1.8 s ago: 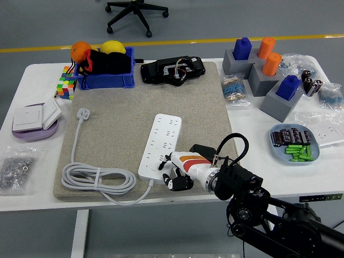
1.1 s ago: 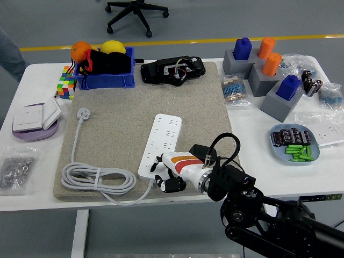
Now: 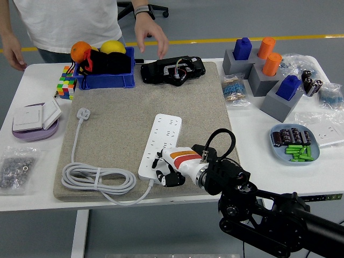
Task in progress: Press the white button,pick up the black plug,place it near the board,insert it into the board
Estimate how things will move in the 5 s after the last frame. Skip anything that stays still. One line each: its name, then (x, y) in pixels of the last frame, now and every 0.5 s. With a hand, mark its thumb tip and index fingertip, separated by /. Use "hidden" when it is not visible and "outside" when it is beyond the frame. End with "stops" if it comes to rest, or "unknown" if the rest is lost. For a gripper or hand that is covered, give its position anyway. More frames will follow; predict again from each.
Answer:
robot hand: (157, 171)/(153, 167) (160, 172)/(154, 168) (156, 149)/(151, 143) (168, 144)/(170, 111) (181, 154)/(190, 115) (191, 164)/(195, 129) (199, 170)/(196, 141) (197, 166)/(195, 142) (197, 164)/(195, 143) (197, 163)/(196, 145) (197, 163)/(199, 146)
human hand on the left: (24, 64)/(24, 70) (50, 28)/(46, 31) (66, 41)/(63, 45) (67, 42)/(64, 46) (65, 38)/(63, 43) stops
human hand on the right: (142, 52)/(160, 59) (151, 125)/(183, 128) (151, 123)/(184, 126) (153, 121)/(183, 126) stops

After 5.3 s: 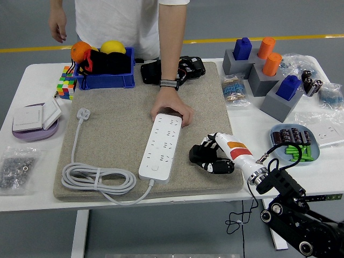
black plug: (203, 155) (202, 154) (202, 153) (192, 145) (174, 142) (170, 150) stops
robot hand: (197, 163)/(200, 146) (197, 163)/(199, 148) (197, 162)/(198, 147) (186, 155)/(188, 139) (170, 153)/(169, 136) (165, 159)/(165, 142) stops
human hand on the left: (65, 39)/(62, 43) (66, 39)/(63, 44) (67, 40)/(64, 44) (67, 40)/(64, 44) (62, 41)/(59, 45) (45, 51)/(39, 53) (38, 66)/(27, 63) (35, 70)/(27, 66) stops
human hand on the right: (153, 120)/(182, 126) (153, 120)/(182, 126) (153, 120)/(182, 126) (153, 120)/(182, 126) (153, 121)/(182, 126) (150, 124)/(183, 126) (150, 129)/(183, 126) stops

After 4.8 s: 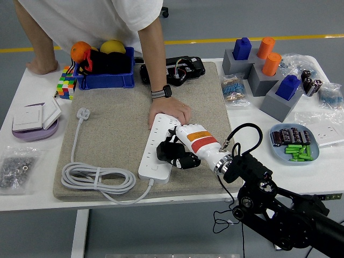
robot hand: (167, 160)/(166, 144) (166, 161)/(164, 144) (171, 156)/(167, 144) (171, 156)/(166, 144) (170, 156)/(164, 142) (166, 160)/(161, 134) (166, 164)/(163, 132) (168, 167)/(165, 136) (171, 167)/(165, 141) (173, 164)/(164, 142) (170, 164)/(162, 142)

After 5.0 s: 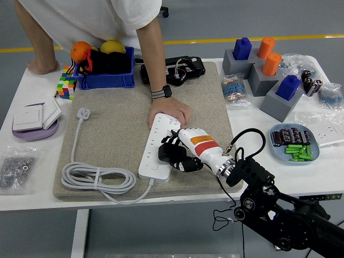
robot hand: (170, 164)/(162, 142) (170, 164)/(162, 142) (170, 164)/(161, 142) (169, 165)/(160, 143) (168, 166)/(159, 144) (166, 169)/(159, 144) (162, 168)/(159, 138) (163, 164)/(162, 129) (170, 165)/(171, 141) (169, 167)/(168, 150) (163, 168)/(163, 151)
human hand on the left: (35, 70)/(27, 66) (35, 70)/(27, 66) (35, 70)/(27, 66) (33, 67)/(27, 65) (13, 60)/(11, 63) (5, 51)/(3, 51) (11, 51)/(9, 49) (20, 67)/(17, 67) (22, 71)/(18, 68) stops
human hand on the right: (150, 129)/(182, 128) (150, 129)/(182, 128) (149, 125)/(180, 127) (147, 124)/(177, 127) (142, 125)/(173, 127) (141, 127)/(172, 127) (142, 127)/(173, 127) (146, 127)/(176, 126) stops

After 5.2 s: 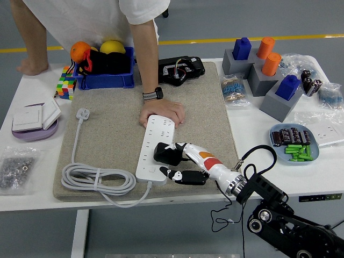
robot hand: (160, 169)/(161, 151) (155, 171)/(157, 152) (153, 174)/(156, 155) (156, 163)/(156, 145) (183, 126)/(185, 108) (251, 99)/(258, 84) (292, 94)/(301, 80) (299, 99)/(309, 85) (303, 104)/(316, 91) (309, 106)/(322, 94) (310, 106)/(323, 95)
human hand on the left: (21, 71)/(17, 68) (21, 71)/(17, 68) (20, 71)/(16, 69) (22, 70)/(18, 69) (19, 61)/(15, 65) (5, 41)/(1, 45) outside outside outside outside outside
human hand on the right: (146, 127)/(176, 128) (145, 127)/(176, 128) (144, 127)/(175, 128) (144, 126)/(177, 126) (131, 94)/(163, 93) (106, 18)/(117, 15) outside outside outside outside outside

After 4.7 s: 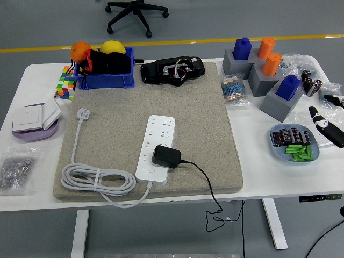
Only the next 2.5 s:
robot's right hand: (322, 102) (321, 99) (309, 106) (325, 103) (322, 97) (324, 101)

